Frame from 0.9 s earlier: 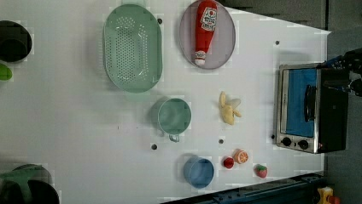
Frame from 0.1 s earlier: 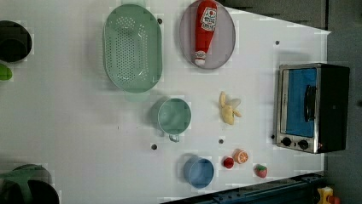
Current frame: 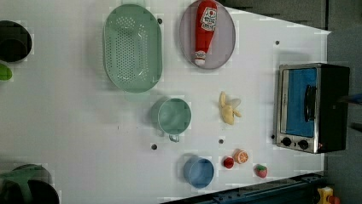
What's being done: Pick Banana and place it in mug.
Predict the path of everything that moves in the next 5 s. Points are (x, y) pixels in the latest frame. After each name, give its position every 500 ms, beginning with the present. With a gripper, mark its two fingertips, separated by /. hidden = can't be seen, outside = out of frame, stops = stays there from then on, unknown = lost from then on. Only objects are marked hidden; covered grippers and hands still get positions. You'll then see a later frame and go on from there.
peeled toy banana: (228, 109) (228, 109) (228, 110) (228, 110) (228, 110) (239, 110) (271, 114) (303, 117) (276, 128) (231, 139) (187, 139)
black robot gripper: (337, 100)/(352, 127) (264, 105)/(279, 124) (242, 108)/(258, 121) (231, 107)/(246, 119) (223, 105)/(235, 114) (235, 103)/(243, 109) (267, 105)/(274, 111) (299, 107)/(305, 114) (271, 116)/(278, 123) (226, 125)/(232, 132) (185, 127)/(191, 134)

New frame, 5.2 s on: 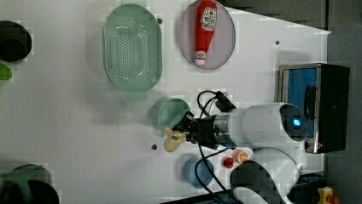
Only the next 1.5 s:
peeled toy banana: (174, 139) (176, 128) (170, 120) (167, 116)
black robot gripper: (174, 128)/(179, 135) (174, 118)/(180, 125) (174, 114)/(188, 130) (174, 112)/(193, 132)

